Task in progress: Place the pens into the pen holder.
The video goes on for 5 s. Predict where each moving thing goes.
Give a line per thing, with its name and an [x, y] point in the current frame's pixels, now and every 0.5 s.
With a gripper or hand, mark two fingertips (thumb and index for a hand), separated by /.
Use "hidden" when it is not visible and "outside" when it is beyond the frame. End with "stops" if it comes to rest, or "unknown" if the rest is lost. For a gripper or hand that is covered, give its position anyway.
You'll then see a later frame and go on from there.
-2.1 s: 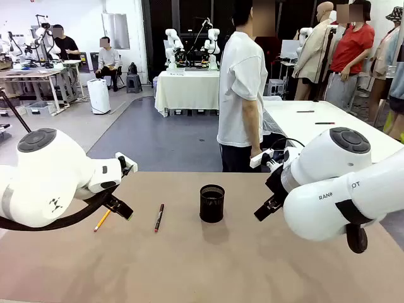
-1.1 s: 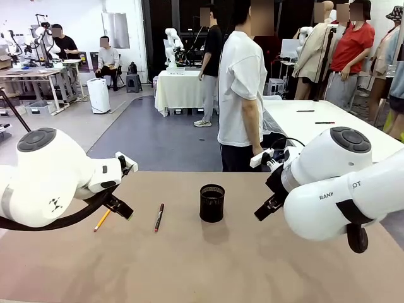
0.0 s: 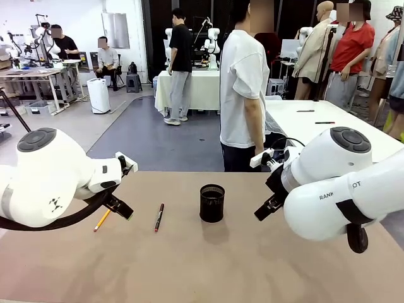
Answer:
robot's left gripper: [129, 218]/[109, 204] [140, 222]/[121, 210] [131, 194]/[117, 183] [111, 184]/[101, 170] [107, 188]/[99, 172] [103, 184]/[95, 169] [77, 155]/[70, 142] [59, 137]/[54, 123] [60, 129]/[55, 115] stops
robot's right gripper: [277, 203]/[257, 218] [266, 216]/[246, 228] [262, 195]/[246, 205] [279, 168]/[269, 180] [290, 160]/[281, 171] [292, 158]/[283, 169] [315, 126]/[311, 137] [336, 104]/[332, 115] [344, 112]/[341, 122] stops

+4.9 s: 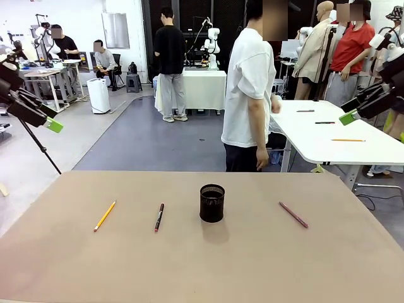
black and red pen: [325, 123] [325, 123] [325, 123] [325, 123] [325, 123] [325, 123] [312, 119] [290, 112] [286, 110] hidden hidden
reddish-brown pen: [306, 111] [306, 111] [304, 101] [297, 106] [290, 111] [287, 118] [286, 118] [285, 112] [285, 111] hidden hidden
hand on the left: [268, 163]/[260, 169] [256, 162]/[247, 167] [273, 143]/[265, 148] [282, 128]/[278, 133] [292, 113]/[290, 117] [293, 117]/[292, 121] [292, 116]/[292, 120] [292, 109]/[292, 113] [295, 108]/[295, 112] [309, 117]/[310, 120] [334, 134]/[336, 135]
hand on the right: [276, 111]/[280, 110] [300, 109]/[307, 110] [302, 101]/[307, 100] [295, 104]/[300, 104] [288, 107]/[292, 108] [309, 117]/[314, 118] [308, 117]/[312, 119] [287, 110]/[290, 112] [282, 108]/[285, 110] outside [278, 102]/[279, 103]
robot's left gripper: [60, 130]/[55, 115] [60, 130]/[55, 115] [63, 149]/[49, 136] [91, 177]/[68, 171] [101, 181]/[77, 175] [102, 184]/[78, 177] [113, 206]/[90, 197] [118, 218]/[95, 212] [120, 216]/[97, 211] [123, 213]/[100, 208] [122, 212]/[105, 209]

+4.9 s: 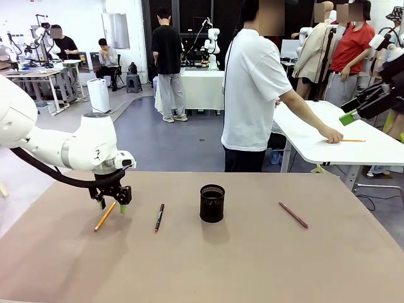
yellow pencil: [105, 216] [107, 216] [107, 217] [109, 217] [112, 211] [133, 175] [137, 148] [133, 135] stops
black and red pen: hidden [281, 100] [279, 97] [276, 96] [278, 99] [271, 106] [248, 119] [235, 131] [223, 153] [208, 181] [209, 192]
reddish-brown pen: hidden [280, 100] [278, 97] [275, 97] [276, 100] [271, 107] [250, 119] [244, 131] [250, 136] [256, 137] [248, 137]
yellow pencil: [348, 140] [320, 117] [293, 102] [275, 95] [277, 98] [275, 104] [251, 118] [245, 130] [250, 135] [256, 136] [249, 136]
hand on the left: [340, 138]/[342, 140] [314, 115]/[315, 119] [290, 108]/[291, 112] [271, 124]/[269, 129] [268, 143]/[264, 148] [271, 127]/[270, 131] [248, 125]/[249, 128] [230, 129]/[230, 133] [217, 150]/[218, 151] [205, 178]/[208, 176] [216, 160]/[221, 154]
hand on the right: [276, 103]/[278, 104] [282, 99]/[284, 100] [281, 96]/[282, 99] [277, 95]/[278, 98] [278, 98]/[279, 102] [275, 105]/[276, 109] [250, 118]/[249, 123] [243, 129]/[240, 134] [248, 133]/[245, 139] [254, 135]/[252, 140] [247, 134]/[244, 140]
robot's left gripper: [123, 212]/[104, 209] [117, 213]/[110, 211] [117, 213]/[110, 212] [115, 213]/[112, 212] [116, 208]/[114, 208] [139, 166]/[138, 166] [141, 139]/[141, 139] [134, 127]/[135, 126] stops

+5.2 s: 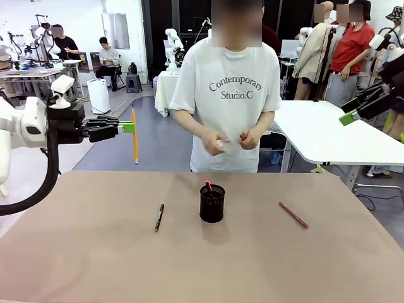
yellow pencil: [134, 133] [136, 132] [136, 132] [136, 132] [136, 132] [136, 132] [136, 132] [136, 132] [136, 132] [141, 135] [162, 144]
reddish-brown pen: [244, 136] [234, 136] [208, 165] [210, 199] stops
yellow pencil: [244, 135] [239, 138] [252, 145] [249, 143] [228, 138] [219, 140] [200, 173] [205, 190] [206, 194] stops
hand on the left: [223, 149]/[229, 141] [235, 135]/[235, 140] [201, 157]/[203, 158] [193, 183]/[200, 179] [225, 135]/[227, 141] [211, 133]/[213, 136] [194, 167]/[198, 165] [198, 176]/[201, 175] [199, 167]/[200, 169] [200, 161]/[199, 165] outside
hand on the right: [243, 134]/[240, 140] [237, 137]/[234, 143] [251, 143]/[248, 148] [249, 141]/[245, 146] [231, 137]/[229, 142] [236, 143]/[242, 158] [257, 163]/[260, 170] [261, 170]/[265, 173] [263, 170]/[266, 173] [263, 170]/[266, 174] outside
robot's left gripper: [135, 128]/[135, 127] [136, 128]/[136, 126] [137, 128]/[137, 127] [137, 128]/[137, 127] [137, 128]/[137, 127] [137, 128]/[137, 127] [137, 128]/[137, 127] [137, 128]/[137, 127] [137, 128]/[137, 127] [137, 128]/[137, 127] [162, 140]/[162, 138]

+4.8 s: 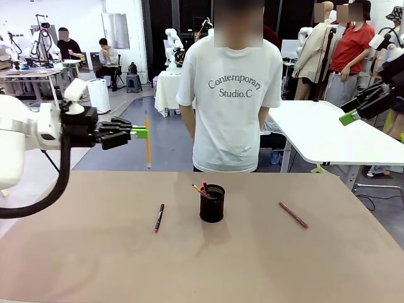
yellow pencil: [148, 139] [184, 152] [203, 157] [207, 156] [210, 160] [213, 166] [217, 169] [219, 173] [213, 185] [208, 195] [208, 195]
robot's left gripper: [146, 133]/[146, 132] [183, 146]/[183, 145] [205, 152]/[205, 151] [211, 151]/[211, 150] [210, 153]/[211, 151] [216, 163]/[217, 162] [222, 164]/[222, 162] [222, 167]/[222, 163] [220, 171]/[220, 158] [217, 173]/[218, 155] [217, 173]/[218, 156]

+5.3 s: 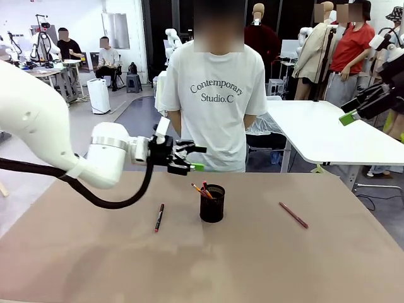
robot's left gripper: [205, 168]/[207, 151] [173, 161]/[178, 143] [148, 160]/[156, 144] [143, 174]/[146, 161] [150, 191]/[149, 180] [148, 189]/[147, 178] [143, 190]/[131, 180] [159, 183]/[135, 182] [170, 193]/[146, 191] [171, 204]/[147, 200] [172, 204]/[147, 200]

